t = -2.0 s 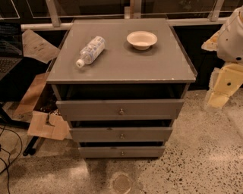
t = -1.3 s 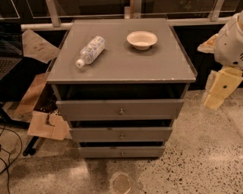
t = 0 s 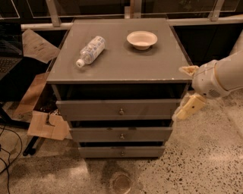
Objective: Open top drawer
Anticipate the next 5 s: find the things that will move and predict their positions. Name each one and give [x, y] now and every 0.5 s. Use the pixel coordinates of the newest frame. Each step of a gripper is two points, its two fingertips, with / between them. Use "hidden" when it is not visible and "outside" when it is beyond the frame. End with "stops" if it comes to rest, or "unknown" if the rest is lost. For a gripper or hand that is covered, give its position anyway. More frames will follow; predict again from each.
robot gripper with yellow fingers: [179, 69]/[175, 119] [175, 78]/[168, 123] [172, 84]/[166, 117] [168, 94]/[166, 106] [167, 98]/[166, 101] [166, 99]/[166, 102] [165, 102]/[164, 105] [162, 107]/[161, 110] [159, 101]/[159, 104] [159, 99]/[158, 102] [158, 98]/[158, 100]

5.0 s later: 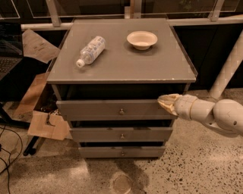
robot gripper with yellow fingers: [158, 98]/[158, 100] [156, 95]/[156, 97] [157, 89]/[156, 91] [156, 88]/[155, 91] [156, 88]/[155, 91] [155, 88]/[154, 91] [155, 89]/[155, 91] [161, 89]/[160, 92] [161, 90]/[161, 93] stops

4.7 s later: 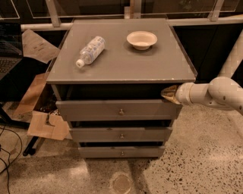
gray drawer with metal knob: [121, 102] [121, 102] [121, 102] [121, 102] [121, 103] [121, 103] [121, 104] [121, 105] [121, 106] [121, 108] [121, 109]
robot gripper with yellow fingers: [162, 92]/[161, 94] [161, 92]/[161, 94] [162, 93]/[161, 95] [162, 95]/[161, 98] [162, 97]/[161, 100] [159, 94]/[158, 97] [157, 95]/[156, 97] [159, 97]/[158, 99] [164, 100]/[163, 102] stops

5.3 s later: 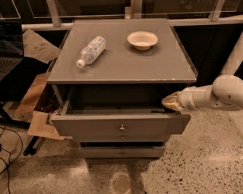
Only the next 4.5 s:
gray drawer with metal knob: [121, 110] [121, 111] [121, 113] [121, 114] [121, 115] [121, 117] stops
robot gripper with yellow fingers: [162, 100]/[162, 103] [161, 105]/[160, 108] [162, 110]/[162, 112] [164, 112]/[164, 115] [166, 115]/[165, 117] [167, 117]/[166, 120] [167, 118]/[166, 120] [167, 117]/[166, 120] [169, 106]/[168, 125] [172, 96]/[170, 130]

